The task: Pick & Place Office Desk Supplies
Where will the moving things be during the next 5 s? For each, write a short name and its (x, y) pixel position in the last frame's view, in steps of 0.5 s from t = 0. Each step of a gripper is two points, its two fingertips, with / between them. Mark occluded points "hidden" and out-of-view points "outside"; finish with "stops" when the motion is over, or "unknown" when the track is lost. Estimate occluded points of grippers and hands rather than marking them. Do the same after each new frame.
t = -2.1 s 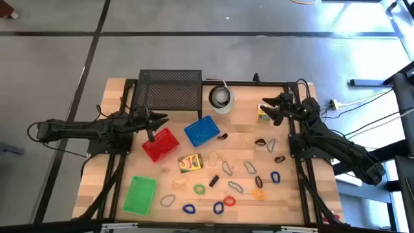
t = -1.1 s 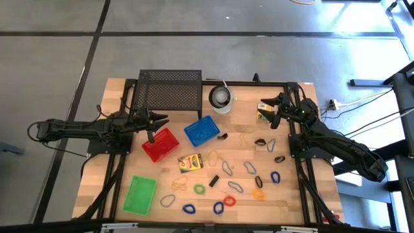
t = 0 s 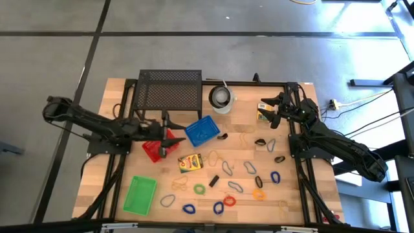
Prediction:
robot's left gripper: (188, 129)/(188, 139) (204, 138)/(205, 147) (220, 145)/(219, 153) (221, 152)/(220, 160) (222, 155)/(220, 162) (221, 157)/(220, 160) (224, 155)/(224, 155) (210, 135)/(210, 135) (173, 132)/(173, 132) (162, 135)/(162, 135) (158, 133)/(158, 133)

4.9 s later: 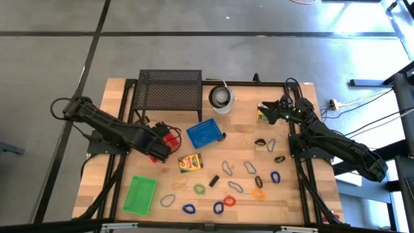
robot's left gripper: (158, 134)/(158, 134) (155, 128)/(155, 128) (154, 138)/(154, 138) (154, 140)/(156, 142) (159, 136)/(163, 140) (191, 135)/(193, 142) (197, 164)/(197, 172) (186, 183)/(184, 191) (176, 182)/(175, 190) (175, 183)/(174, 187) (186, 176)/(186, 176)
robot's right gripper: (258, 107)/(262, 103) (258, 107)/(262, 103) (258, 107)/(262, 103) (258, 107)/(262, 103) (259, 105)/(263, 101) (262, 99)/(268, 96) (262, 100)/(268, 97) (263, 97)/(270, 95) (265, 95)/(272, 92) stops

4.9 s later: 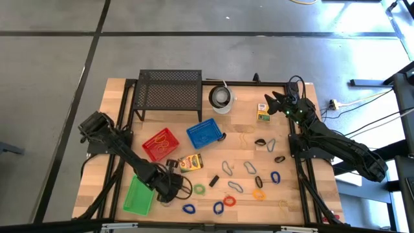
tan rubber band: hidden (199, 137) (208, 126) (208, 126) hidden hidden hidden hidden hidden hidden (162, 148)
robot's left gripper: (179, 181)/(179, 181) (200, 147)/(200, 147) (211, 126)/(211, 126) (195, 132)/(195, 132) (163, 143)/(163, 143) (161, 145)/(161, 145) (161, 146)/(161, 146) (160, 147)/(161, 147) (158, 144)/(163, 148) (182, 144)/(186, 149) (185, 178)/(186, 187)

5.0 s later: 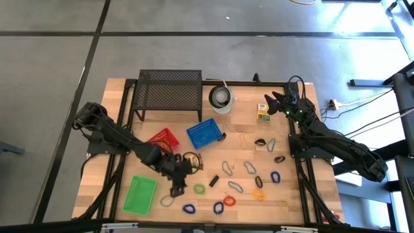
gray rubber band: (168, 201) (168, 201) hidden hidden (199, 188) (230, 162) (220, 150) (185, 139) hidden hidden hidden
robot's left gripper: (185, 178)/(186, 187) (173, 190)/(172, 197) (170, 192)/(169, 196) (172, 193)/(172, 193) (198, 181)/(198, 181) (230, 158)/(230, 158) (218, 147)/(218, 147) (169, 134)/(169, 134) (159, 142)/(159, 142) (159, 146)/(160, 146) (164, 139)/(169, 142)

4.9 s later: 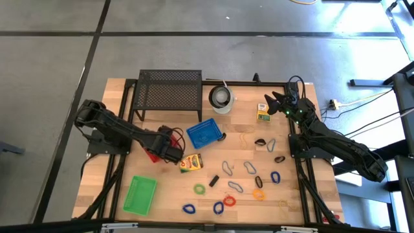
robot's left gripper: (160, 140)/(165, 143) (195, 143)/(199, 148) (206, 154)/(209, 161) (196, 167)/(198, 174) (188, 164)/(190, 171) (182, 166)/(182, 174) (196, 167)/(194, 173) (201, 158)/(198, 163) (200, 160)/(197, 165) (199, 162)/(196, 166) (198, 163)/(198, 164)

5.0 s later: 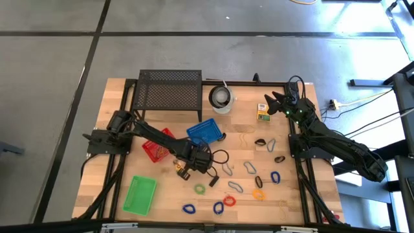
robot's left gripper: (198, 163)/(198, 164) (199, 160)/(198, 163) (182, 164)/(183, 172) (194, 177)/(194, 186) (200, 183)/(199, 192) (197, 183)/(196, 190) (197, 184)/(196, 191) (200, 185)/(199, 192) (201, 183)/(200, 190) (206, 181)/(204, 188) (200, 178)/(199, 185)
robot's right gripper: (265, 95)/(272, 92) (265, 95)/(272, 92) (265, 95)/(272, 92) (265, 95)/(272, 92) (265, 95)/(272, 92) (265, 95)/(272, 92) (265, 95)/(272, 92) (265, 95)/(272, 92) (261, 99)/(265, 93) (258, 107)/(260, 98) (257, 108)/(260, 98)

